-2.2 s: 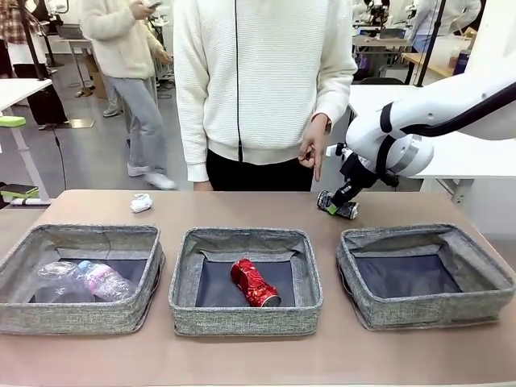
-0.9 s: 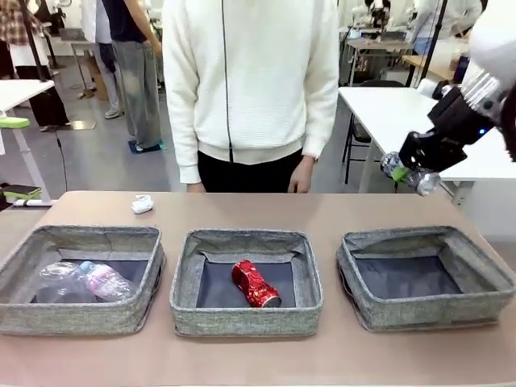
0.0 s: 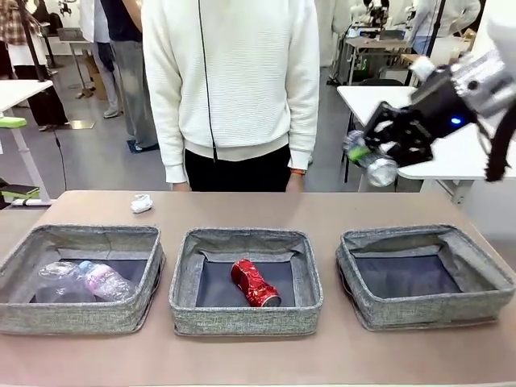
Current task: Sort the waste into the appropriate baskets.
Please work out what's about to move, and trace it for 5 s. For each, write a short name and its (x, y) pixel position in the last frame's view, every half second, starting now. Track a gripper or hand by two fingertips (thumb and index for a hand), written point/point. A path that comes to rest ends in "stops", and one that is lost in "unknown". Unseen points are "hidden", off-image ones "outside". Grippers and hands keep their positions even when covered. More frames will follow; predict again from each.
crushed black Pepsi can: (369, 158) (310, 103) (270, 69) (239, 70) stops
hand on the left: (190, 198)/(184, 210) (205, 196)/(199, 208) (221, 193)/(214, 205) (220, 191)/(214, 203) (213, 194)/(207, 205) (210, 196)/(203, 207) stops
hand on the right: (287, 194)/(293, 204) (298, 193)/(303, 203) (311, 193)/(316, 203) (311, 193)/(317, 203) (292, 191)/(299, 199) (283, 190)/(290, 198) (281, 190)/(288, 198) (281, 190)/(288, 198) (281, 182)/(283, 192) (260, 160)/(257, 176) (246, 166)/(252, 190)
robot's right gripper: (361, 165)/(349, 155) (265, 62)/(250, 44) (270, 89)/(249, 77) (240, 90)/(217, 81) stops

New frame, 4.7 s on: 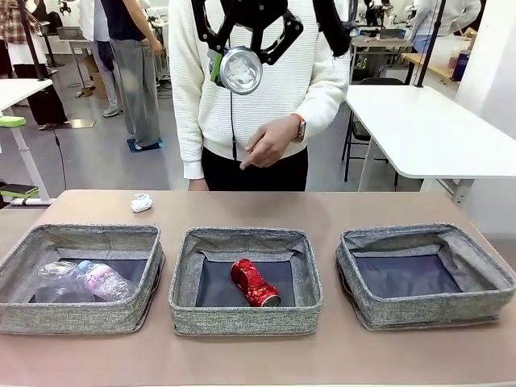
crushed black Pepsi can: (237, 69) (237, 69) (235, 102) (230, 186) (222, 234) (214, 258) (205, 281) (203, 286) stops
crushed red can: (256, 284) (256, 284) (256, 284) (256, 284) (259, 283) (264, 282) (269, 282) stops
hand on the left: (207, 195)/(201, 206) (207, 195)/(201, 206) (207, 195)/(201, 206) (207, 195)/(201, 206) (206, 195)/(200, 206) (204, 195)/(198, 206) (203, 195)/(196, 206) (193, 197)/(187, 208) (189, 199)/(183, 210) (191, 199)/(185, 210) (197, 199)/(191, 210)
hand on the right: (247, 149)/(241, 168) (247, 166)/(253, 190) (249, 166)/(256, 190) (252, 165)/(258, 189) (254, 164)/(260, 188) (256, 164)/(261, 188) (258, 164)/(263, 187) (277, 183)/(280, 193) (285, 193)/(292, 204) (287, 194)/(293, 204) (292, 194)/(297, 204)
robot's right gripper: (240, 86)/(218, 78) (240, 86)/(218, 78) (239, 90)/(216, 82) (232, 230)/(214, 229) (240, 212)/(208, 209) (245, 209)/(209, 205) (254, 205)/(205, 200) (280, 172)/(239, 138) (414, 192)/(393, 138) stops

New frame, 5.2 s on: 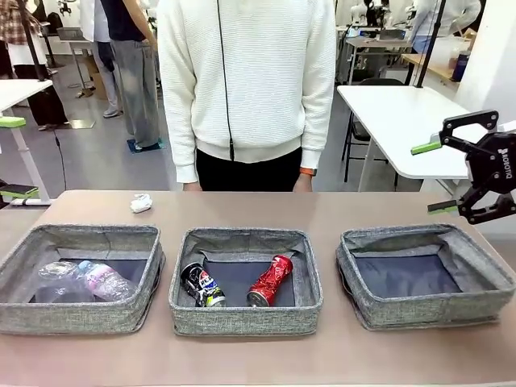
hand on the left: (201, 198)/(194, 210) (202, 192)/(196, 201) (198, 178)/(190, 186) (182, 162)/(166, 177) (174, 161)/(151, 177) (174, 161)/(150, 177) (176, 162)/(151, 178) (177, 163)/(153, 179) (179, 163)/(154, 179) (180, 164)/(156, 181) (182, 165)/(160, 181)
robot's left gripper: (18, 125)/(34, 188) (18, 126)/(34, 188) (18, 126)/(34, 188) (18, 126)/(34, 188) (22, 128)/(36, 190) (128, 167)/(104, 188) (130, 195)/(102, 190) (135, 191)/(106, 192) (141, 199)/(117, 196) (148, 198)/(125, 196) (161, 200)/(138, 200)

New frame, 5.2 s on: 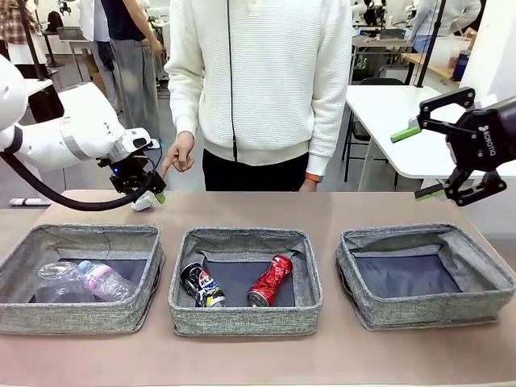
crumpled white paper: (141, 203) (144, 204) (143, 206) (131, 204) (93, 198) (68, 211) (129, 205) (215, 175) (240, 140) (224, 102) (223, 89)
hand on the left: (182, 165)/(161, 181) (183, 166)/(161, 183) (183, 166)/(160, 183) (185, 170)/(177, 184) (189, 186)/(185, 198) (184, 195)/(178, 206) (179, 196)/(173, 207) (179, 196)/(173, 208) (185, 197)/(179, 208) (197, 197)/(190, 208) (201, 197)/(195, 209)
hand on the right: (299, 196)/(305, 206) (300, 196)/(305, 206) (299, 195)/(305, 206) (296, 194)/(301, 205) (285, 193)/(291, 204) (277, 193)/(284, 203) (275, 192)/(282, 203) (275, 192)/(282, 202) (280, 192)/(286, 203) (288, 193)/(294, 204) (293, 194)/(298, 205)
robot's left gripper: (161, 203)/(140, 202) (159, 207)/(144, 206) (151, 209)/(148, 208) (147, 211)/(145, 211) (99, 191)/(96, 191) (77, 224)/(74, 224) (94, 221)/(90, 220) (259, 169)/(255, 170) (249, 146)/(244, 146) (236, 108)/(231, 109) (241, 92)/(236, 92)

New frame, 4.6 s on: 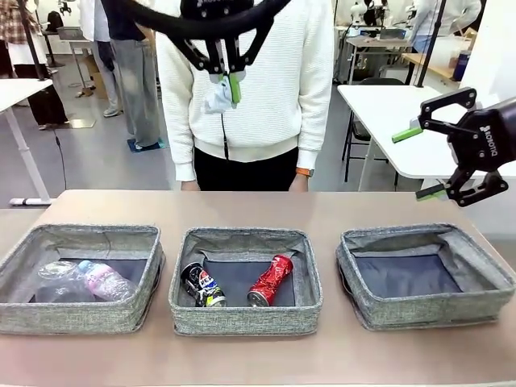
crumpled white paper: (221, 94) (223, 88) (223, 86) (223, 86) (223, 86) (223, 86) (251, 116) (278, 147) (305, 177) (333, 207) (360, 237)
hand on the right: (289, 193)/(295, 204) (293, 194)/(299, 205) (294, 194)/(300, 204) (292, 193)/(298, 203) (288, 173)/(292, 180) (343, 177)/(364, 193) (344, 177)/(364, 193) stops
robot's left gripper: (237, 101)/(232, 102) (241, 93)/(236, 93) (240, 92)/(235, 93) (240, 92)/(235, 93) (240, 92)/(235, 93) (240, 92)/(235, 93) (240, 92)/(235, 93) (285, 111)/(280, 112) (436, 210)/(431, 211) (437, 242)/(432, 243) (457, 221)/(412, 229)
robot's right gripper: (415, 195)/(393, 142) (415, 195)/(394, 142) (415, 195)/(394, 142) (415, 195)/(394, 142) (415, 195)/(394, 142) (415, 195)/(394, 142) (415, 195)/(394, 142) (471, 174)/(459, 116) outside outside outside

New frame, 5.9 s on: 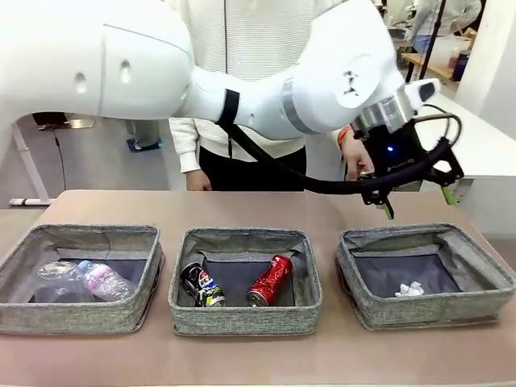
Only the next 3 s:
hand on the left: (210, 191)/(202, 199) (210, 190)/(203, 199) (205, 191)/(199, 201) (198, 193)/(192, 205) (195, 196)/(189, 207) (200, 195)/(194, 207) (205, 195)/(198, 206)
hand on the right: (349, 178)/(366, 193) (340, 178)/(361, 196) (309, 187)/(319, 199) (292, 192)/(298, 203) (289, 194)/(295, 205) (292, 194)/(298, 204) (296, 194)/(302, 204)
robot's left gripper: (452, 202)/(398, 215) (324, 160)/(279, 171) (123, 127)/(90, 154) (16, 150)/(27, 202) (16, 147)/(38, 201) (5, 144)/(27, 198) (5, 144)/(27, 199)
robot's right gripper: outside outside outside/(512, 107) (418, 143)/(412, 83) (492, 179)/(490, 123) (484, 183)/(481, 128) (484, 183)/(481, 128)

